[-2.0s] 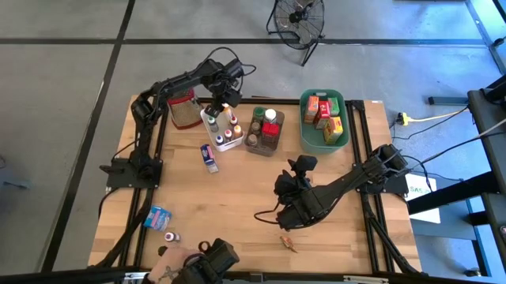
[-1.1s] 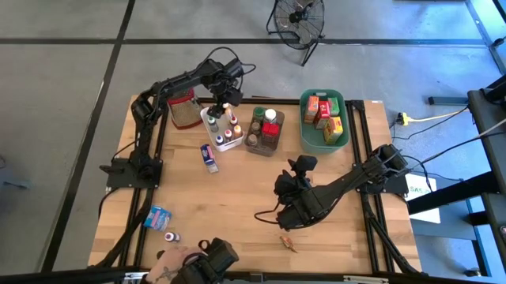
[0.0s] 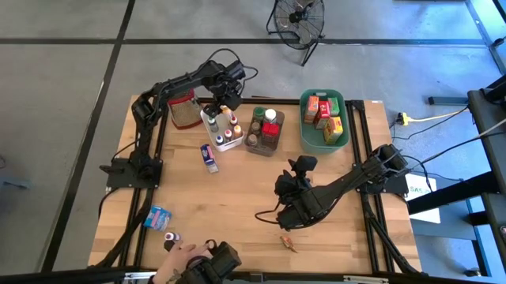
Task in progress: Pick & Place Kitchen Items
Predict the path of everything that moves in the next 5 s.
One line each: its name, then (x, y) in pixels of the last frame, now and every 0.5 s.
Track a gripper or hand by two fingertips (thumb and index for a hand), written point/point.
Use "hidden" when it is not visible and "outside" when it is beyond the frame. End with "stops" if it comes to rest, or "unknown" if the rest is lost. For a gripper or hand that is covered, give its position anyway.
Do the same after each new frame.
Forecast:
small yellow bottle: (226, 112) (226, 113) (225, 113) (225, 112) (225, 112) hidden hidden hidden hidden (209, 108) (207, 111)
human hand: (182, 241)/(208, 246) (186, 240)/(211, 245) (186, 237)/(210, 242) (185, 238)/(209, 242) (185, 238)/(210, 240) (185, 237)/(211, 240) (184, 237)/(207, 242) (180, 238)/(203, 243) (180, 249)/(202, 248) (182, 267)/(202, 257) (181, 278)/(198, 266)
robot's left gripper: (230, 103)/(222, 113) (231, 106)/(222, 114) (230, 104)/(221, 113) (228, 104)/(219, 113) (230, 102)/(222, 112) (228, 103)/(220, 112) (225, 104)/(221, 109) (224, 102)/(220, 106) (222, 92)/(218, 97) (217, 89)/(213, 94) (214, 91)/(211, 97)

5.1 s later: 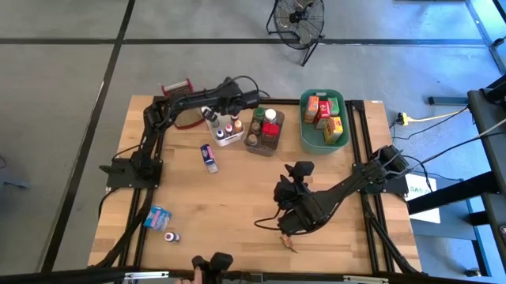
small yellow bottle: (207, 112) (207, 105) (208, 99) (208, 92) (190, 100) (201, 111) (205, 118) hidden hidden hidden hidden
robot's left gripper: (215, 92)/(211, 98) (213, 93)/(209, 98) (210, 87)/(206, 92) (210, 87)/(206, 93) (193, 102)/(188, 106) (205, 108)/(199, 111) (211, 114)/(205, 117) (213, 116)/(207, 119) (214, 119)/(207, 123) (214, 119)/(207, 123) (218, 113)/(211, 117)

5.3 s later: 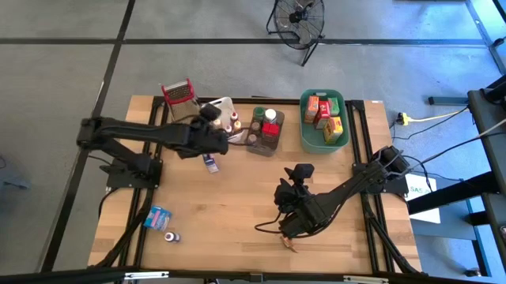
robot's left gripper: (211, 105)/(206, 110) (207, 117)/(206, 126) (204, 125)/(205, 135) (195, 130)/(197, 140) (202, 142)/(203, 153) (201, 146)/(202, 156) stops
robot's right gripper: (281, 178)/(285, 168) (279, 176)/(283, 166) (273, 174)/(278, 164) (275, 201)/(277, 188) (276, 211)/(277, 197) (289, 199)/(293, 187) (301, 198)/(306, 185) (303, 202)/(306, 187) (297, 204)/(300, 190) (298, 201)/(300, 195) (286, 179)/(288, 172)

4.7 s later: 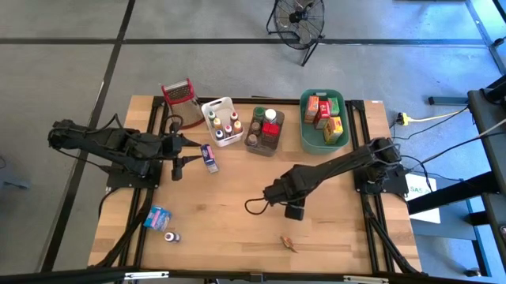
robot's left gripper: (202, 146)/(203, 156) (202, 149)/(202, 159) (202, 151)/(202, 160) (202, 151)/(202, 161) (203, 152)/(202, 162) (203, 152)/(202, 162) (203, 152)/(202, 162) (203, 152)/(202, 162) (202, 152)/(202, 162) (199, 149)/(199, 159) (196, 157)/(196, 167)
robot's right gripper: (297, 199)/(298, 193) (274, 161)/(276, 155) (264, 145)/(266, 139) (268, 140)/(270, 134) (270, 141)/(271, 135) (272, 139)/(272, 133) (271, 137)/(272, 130) (269, 138)/(271, 128) (266, 138)/(271, 125) (266, 126)/(273, 113) (240, 154)/(245, 139)

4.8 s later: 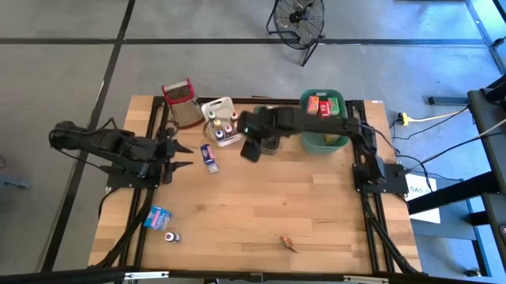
robot's left gripper: (194, 153)/(194, 162) (195, 159)/(196, 168) (195, 166)/(195, 175) (195, 149)/(197, 158) (195, 151)/(197, 163) (194, 147)/(199, 162) (202, 156)/(206, 169) (201, 150)/(206, 164) (199, 147)/(205, 159) stops
robot's right gripper: (248, 142)/(255, 128) (232, 169)/(237, 153) (234, 175)/(238, 158) (236, 176)/(240, 159) (236, 176)/(240, 159) (239, 179)/(242, 162) (243, 184)/(246, 167) stops

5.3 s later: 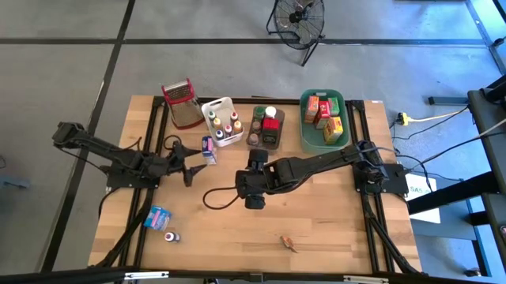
robot's left gripper: (202, 152)/(207, 165) (201, 151)/(207, 163) (202, 154)/(209, 165) (206, 158)/(215, 169) (203, 155)/(214, 164) (210, 150)/(222, 157) (208, 151)/(220, 158) (208, 152)/(216, 158) (203, 155)/(211, 160) (205, 160)/(212, 167) (207, 158)/(215, 163)
robot's right gripper: (245, 186)/(246, 169) (245, 186)/(246, 169) (245, 185)/(246, 168) (249, 177)/(250, 161) (251, 190)/(250, 173) (253, 197)/(251, 180) (255, 202)/(252, 185) stops

